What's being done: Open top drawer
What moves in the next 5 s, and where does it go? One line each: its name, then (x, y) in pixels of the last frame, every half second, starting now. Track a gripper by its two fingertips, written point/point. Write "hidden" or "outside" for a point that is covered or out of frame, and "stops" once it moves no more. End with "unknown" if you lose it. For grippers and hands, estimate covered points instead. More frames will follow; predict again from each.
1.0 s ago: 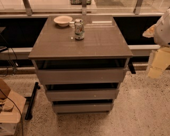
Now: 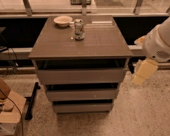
gray top drawer: (81, 72) (81, 72) (81, 72) (81, 72) (81, 72) (81, 72) (81, 72) (81, 72) (81, 72) (81, 74) (81, 76)
robot gripper with yellow fingers: (135, 42)/(134, 86) (129, 43)/(122, 83) (127, 42)/(118, 82) (125, 44)/(115, 83) (119, 52)/(110, 86) (114, 59)/(104, 88) (107, 61)/(97, 87) (104, 63)/(94, 85) (104, 65)/(94, 86) (103, 67)/(96, 82) (101, 71)/(99, 79)

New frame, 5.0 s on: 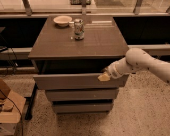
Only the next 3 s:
gray top drawer: (81, 76) (81, 76) (81, 77) (81, 79) (81, 80) (81, 84) (82, 88)
robot gripper with yellow fingers: (101, 71)/(99, 79) (101, 71)/(98, 79) (103, 73)/(100, 84) (106, 75)/(104, 91) (110, 77)/(107, 98) (110, 84)/(108, 99) (110, 91)/(109, 101)

